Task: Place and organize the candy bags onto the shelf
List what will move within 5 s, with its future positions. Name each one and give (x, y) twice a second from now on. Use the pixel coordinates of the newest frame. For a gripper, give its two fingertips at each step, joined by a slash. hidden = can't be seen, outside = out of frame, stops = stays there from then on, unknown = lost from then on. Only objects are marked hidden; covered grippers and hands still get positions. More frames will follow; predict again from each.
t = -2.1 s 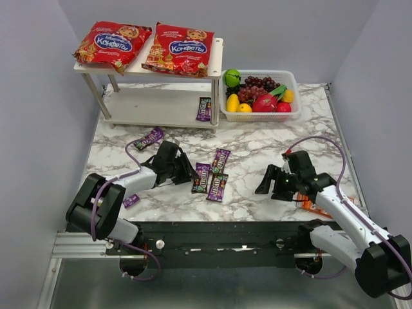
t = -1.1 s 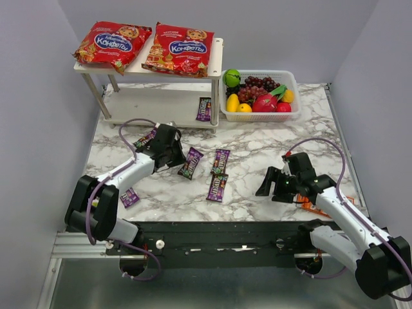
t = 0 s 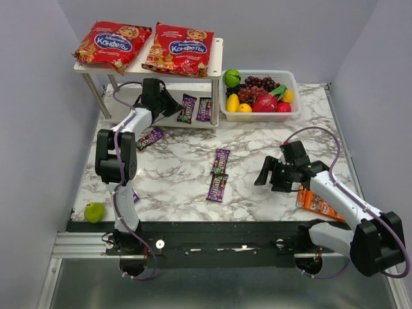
purple M&M's candy bag: (217, 187) (217, 187) (217, 187) (217, 187) (217, 187) (217, 187) (218, 187) (219, 186) (206, 177) (185, 159) (176, 148)
robot's left gripper: (182, 107)/(182, 107) (183, 103)/(183, 103) (183, 105)/(183, 105) (180, 109)/(185, 103) (175, 120)/(182, 112) (199, 166)/(209, 161) (210, 188)/(217, 187) (213, 188)/(213, 188) (207, 179)/(207, 179) (182, 159)/(182, 159) (173, 136)/(173, 136)
robot's right gripper: (256, 183)/(271, 189) (256, 183)/(272, 188) (256, 182)/(271, 189) (256, 183)/(272, 189) (257, 187)/(272, 193) (256, 192)/(271, 199) (256, 195)/(271, 201) (257, 196)/(271, 203) (257, 197)/(272, 203) (257, 199)/(271, 205) (254, 193)/(268, 199)

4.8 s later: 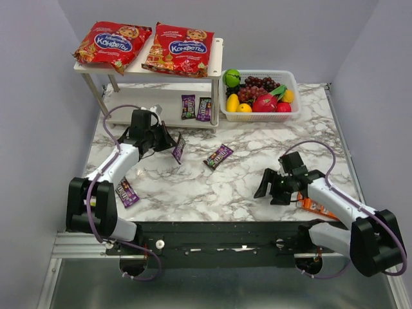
purple M&M's candy bag: (178, 149) (173, 148) (173, 147) (173, 147) (174, 147) (172, 139) (169, 121) (169, 102) (170, 104) stops
robot's left gripper: (177, 144)/(177, 144) (171, 122)/(171, 122) (166, 142)/(173, 140) (156, 150)/(165, 148) (163, 152)/(164, 152) (163, 148)/(163, 148) (159, 126)/(159, 126) (160, 108)/(160, 108) (162, 107)/(162, 107) (161, 116)/(164, 110) (156, 123)/(164, 111)
robot's right gripper: (255, 196)/(270, 202) (252, 189)/(266, 195) (251, 187)/(266, 194) (251, 187)/(265, 194) (252, 189)/(266, 196) (252, 189)/(266, 196) (252, 190)/(267, 196) (253, 188)/(268, 194) stops

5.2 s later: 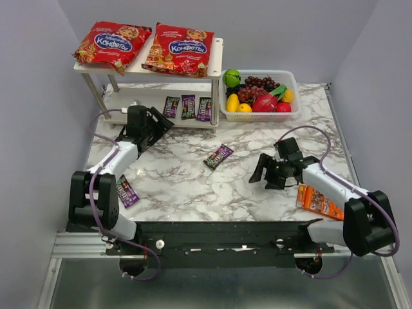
purple M&M's candy bag: (218, 156) (218, 156) (216, 158) (212, 162) (210, 165) (204, 163) (177, 147) (144, 119) (147, 108) (152, 107) (155, 106)
robot's left gripper: (162, 134)/(173, 124) (183, 157)/(195, 151) (192, 162)/(202, 156) (197, 172)/(207, 162) (201, 176)/(208, 168) (201, 171)/(201, 171) (176, 148)/(176, 148) (144, 117)/(144, 117) (144, 108)/(144, 108) (149, 115)/(149, 115) (154, 114)/(154, 114)
robot's right gripper: (250, 181)/(265, 187) (232, 153)/(242, 159) (223, 151)/(227, 154) (220, 158)/(223, 161) (217, 164)/(220, 167) (215, 164)/(222, 171) (233, 172)/(248, 179) (242, 171)/(257, 177) (245, 167)/(261, 174) (250, 167)/(266, 175) (253, 168)/(269, 176)

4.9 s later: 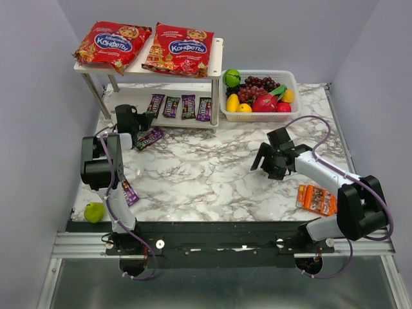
purple M&M's candy bag: (149, 138) (149, 138) (149, 138) (149, 138) (149, 138) (149, 138) (149, 138) (146, 140) (135, 133) (127, 116) (132, 107)
robot's left gripper: (153, 114)/(153, 114) (153, 115)/(152, 108) (149, 123)/(150, 111) (134, 143)/(139, 129) (135, 155)/(143, 142) (137, 150)/(140, 144) (136, 147)/(140, 140) (136, 145)/(136, 145) (124, 131)/(124, 131) (112, 110)/(112, 110) (123, 113)/(123, 113)

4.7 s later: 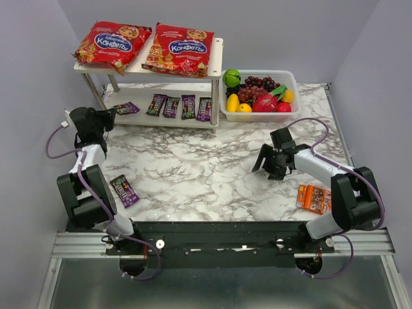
purple M&M's candy bag: (125, 109) (136, 106) (139, 104) stops
purple M&M's candy bag: (124, 191) (124, 191) (124, 191) (124, 191) (124, 191) (124, 191) (124, 191) (128, 189) (146, 175) (164, 158) (165, 158)
robot's left gripper: (114, 108)/(114, 108) (127, 111)/(127, 111) (131, 108)/(131, 108) (135, 110)/(134, 110) (136, 115)/(135, 110) (134, 123)/(132, 106) (110, 163)/(119, 145) (115, 192)/(127, 179) (140, 177)/(149, 170) (155, 153)/(170, 145) (156, 176)/(169, 164)

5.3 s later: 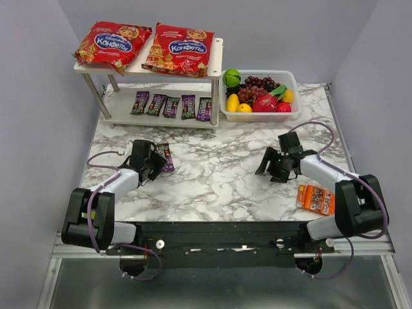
purple M&M's candy bag: (165, 158) (171, 156) (193, 163) (198, 164) (197, 164) (196, 162) (195, 162) (191, 166) stops
robot's left gripper: (160, 171)/(167, 161) (169, 167)/(169, 167) (187, 169)/(190, 168) (176, 182)/(187, 173) (186, 180)/(193, 172) (192, 175)/(197, 167) (193, 173)/(193, 173) (188, 179)/(188, 179) (187, 181)/(191, 172) (187, 178)/(190, 173) (181, 176)/(184, 170)
robot's right gripper: (257, 173)/(270, 180) (257, 173)/(271, 180) (250, 174)/(263, 180) (217, 158)/(223, 158) (197, 162)/(197, 162) (194, 165)/(194, 165) (194, 164)/(194, 164) (196, 159)/(196, 159) (197, 158)/(197, 158) (198, 161)/(198, 161) (198, 163)/(198, 163)

